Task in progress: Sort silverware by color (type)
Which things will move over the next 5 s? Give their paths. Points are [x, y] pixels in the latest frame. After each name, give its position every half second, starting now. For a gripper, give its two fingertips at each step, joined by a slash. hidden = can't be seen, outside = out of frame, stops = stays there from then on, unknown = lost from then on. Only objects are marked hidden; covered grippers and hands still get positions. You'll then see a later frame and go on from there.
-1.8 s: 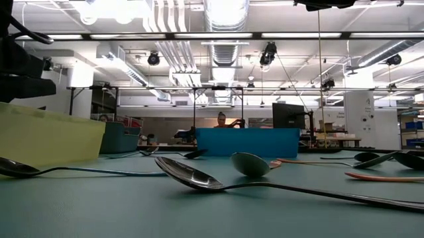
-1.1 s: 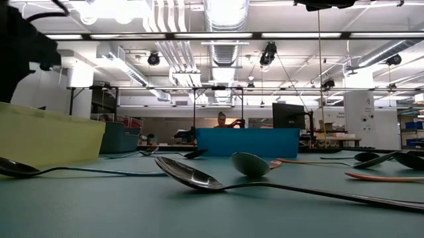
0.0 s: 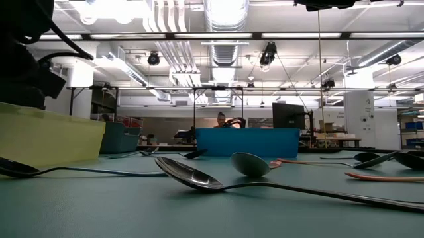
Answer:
robot's left gripper: outside outside [3, 106]/[3, 106] [3, 137]/[3, 137] outside outside outside [1, 120]/[1, 120] [114, 85]/[114, 85] [173, 84]/[173, 84] [176, 131]/[176, 131]
robot's right gripper: outside outside outside [291, 5]/[290, 6] [290, 7]/[290, 7] [290, 8]/[290, 8] [290, 8]/[290, 8] [290, 6]/[289, 6] outside [281, 7]/[281, 7] [280, 16]/[280, 16]

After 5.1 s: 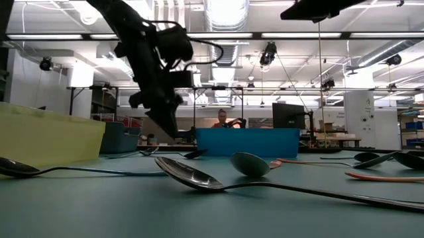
dark metal spoon: [174, 153] [174, 153] [174, 153] [173, 154] [170, 154] [170, 147] [177, 127] [196, 96] [214, 72] [229, 73] [242, 88]
robot's left gripper: [174, 139]/[174, 139] [177, 143]/[177, 143] [176, 147]/[172, 149] [171, 157]/[168, 160] [169, 159]/[169, 159] [167, 154]/[167, 154] [176, 131]/[176, 131] [201, 91]/[201, 91] [216, 71]/[216, 71] [229, 72]/[229, 72] [240, 88]/[240, 88]
robot's right gripper: [280, 19]/[280, 19] [280, 28]/[280, 28] [281, 30]/[281, 30] [281, 30]/[281, 30] [281, 30]/[281, 30] [282, 32]/[282, 32] [282, 32]/[282, 33] [282, 34]/[282, 34] [285, 32]/[285, 32] [298, 30]/[297, 30] [301, 29]/[301, 29]

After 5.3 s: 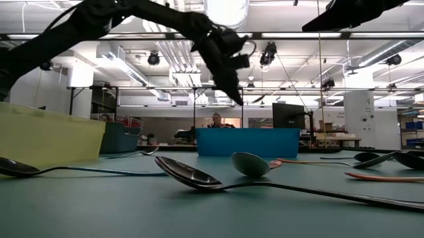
dark metal spoon: [244, 104] [238, 112] [248, 120] [246, 129] hidden hidden hidden hidden hidden hidden hidden
robot's left gripper: [240, 104]/[240, 104] [238, 111]/[238, 111] [245, 121]/[245, 121] [245, 133]/[245, 133] [244, 134]/[244, 134] [241, 135]/[241, 135] [241, 135]/[241, 135] [242, 116]/[242, 116] [236, 79]/[236, 79] [218, 44]/[218, 44] [190, 33]/[190, 33]
robot's right gripper: [302, 31]/[302, 31] [302, 31]/[302, 31] [302, 31]/[302, 31] [302, 32]/[302, 32] [302, 32]/[302, 32] [302, 32]/[302, 32] [302, 32]/[302, 32] [299, 30]/[299, 30] [274, 43]/[274, 43] [249, 57]/[249, 57] [227, 83]/[227, 83]

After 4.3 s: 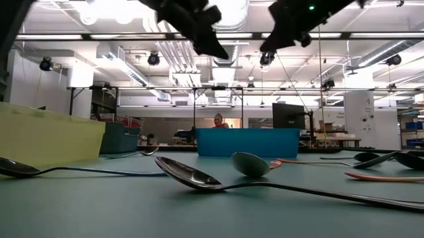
robot's left gripper: [227, 56]/[227, 56] [201, 35]/[201, 35] [185, 33]/[185, 33] [188, 37]/[188, 37] [189, 43]/[189, 43] [188, 46]/[188, 46] [185, 49]/[185, 49] stops
robot's right gripper: [260, 51]/[260, 51] [233, 71]/[234, 71] [222, 99]/[223, 99] [228, 130]/[229, 130] [232, 144]/[232, 144] [234, 142]/[235, 142] [237, 146]/[237, 146] [241, 145]/[241, 145] [241, 150]/[241, 150] [244, 152]/[245, 152] [243, 148]/[244, 148]

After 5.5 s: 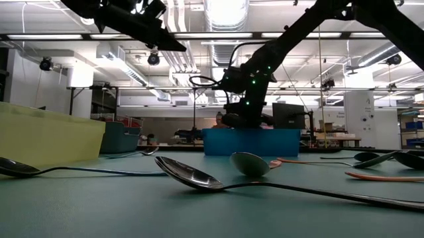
robot's right gripper: [245, 145]/[245, 145] [245, 144]/[245, 143] [246, 140]/[246, 140] [247, 145]/[247, 145] [250, 148]/[250, 148] [241, 142]/[241, 142] [244, 145]/[244, 145] [245, 147]/[245, 147] [238, 147]/[238, 147] [235, 144]/[236, 144] [239, 149]/[239, 149]

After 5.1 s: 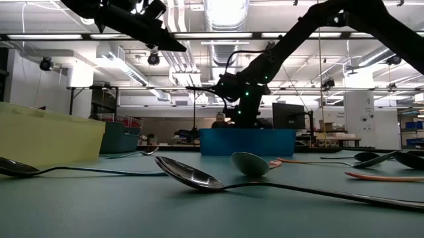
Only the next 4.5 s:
robot's left gripper: [185, 49]/[185, 49] [185, 50]/[185, 50] [190, 46]/[190, 46] [185, 39]/[185, 39] [159, 91]/[159, 91] [144, 128]/[144, 128] [138, 144]/[141, 145] [139, 146]/[143, 147] [137, 150]/[141, 151] [136, 154]/[140, 156]
robot's right gripper: [239, 148]/[239, 148] [239, 125]/[240, 125] [246, 110]/[246, 110] [260, 96]/[261, 96] [253, 65]/[253, 65] [252, 49]/[252, 50] [252, 51]/[252, 52] [255, 61]/[255, 61] [257, 64]/[257, 64] [257, 64]/[257, 64]

